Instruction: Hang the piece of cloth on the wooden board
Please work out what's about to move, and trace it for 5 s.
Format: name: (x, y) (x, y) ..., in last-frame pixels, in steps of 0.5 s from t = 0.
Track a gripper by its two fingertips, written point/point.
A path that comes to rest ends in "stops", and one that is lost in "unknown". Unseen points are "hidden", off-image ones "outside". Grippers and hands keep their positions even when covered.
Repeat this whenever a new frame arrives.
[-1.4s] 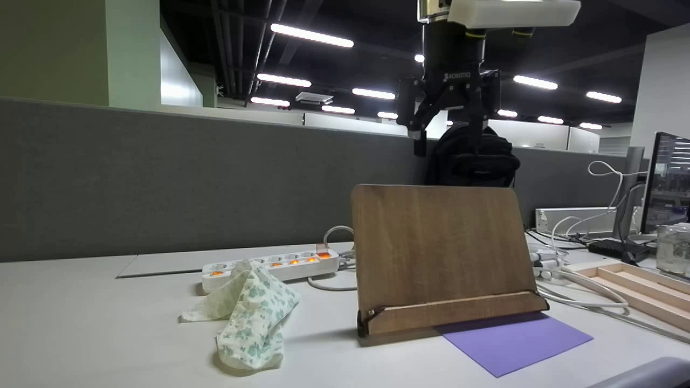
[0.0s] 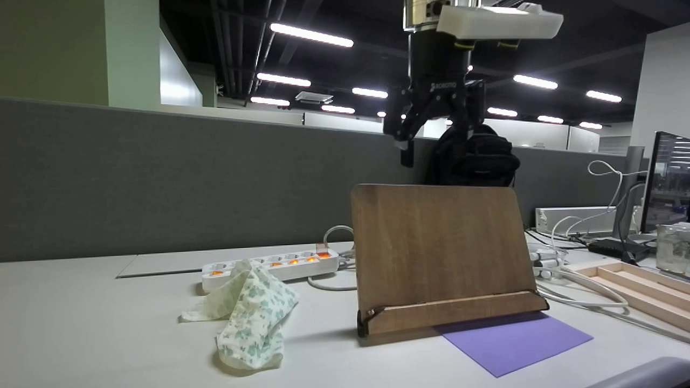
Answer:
gripper: (457, 154)/(410, 164) (390, 207)/(344, 221) (337, 224)/(292, 239) (307, 248)/(259, 269) (306, 276)/(258, 301) (291, 300)/(256, 320) (282, 316)/(262, 328) (272, 300)/(224, 322) (285, 299)/(234, 323) (277, 314)/(253, 326) (265, 311)/(264, 312)

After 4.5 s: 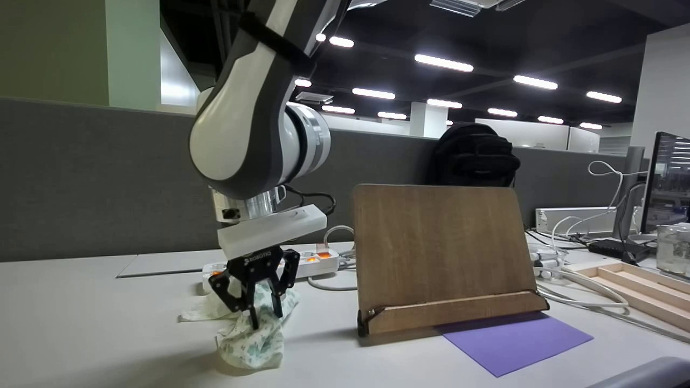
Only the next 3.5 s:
white cloth with green pattern: (249, 316) (250, 315) (278, 247) (309, 174) (354, 157) (400, 143) (415, 166) (413, 177)
gripper: (277, 315)/(253, 326) (266, 308)/(264, 309) (274, 221)/(273, 221) (317, 126)/(316, 126) (373, 91)/(372, 91) (420, 97)/(419, 98) (438, 131)/(437, 131) (436, 146)/(435, 146)

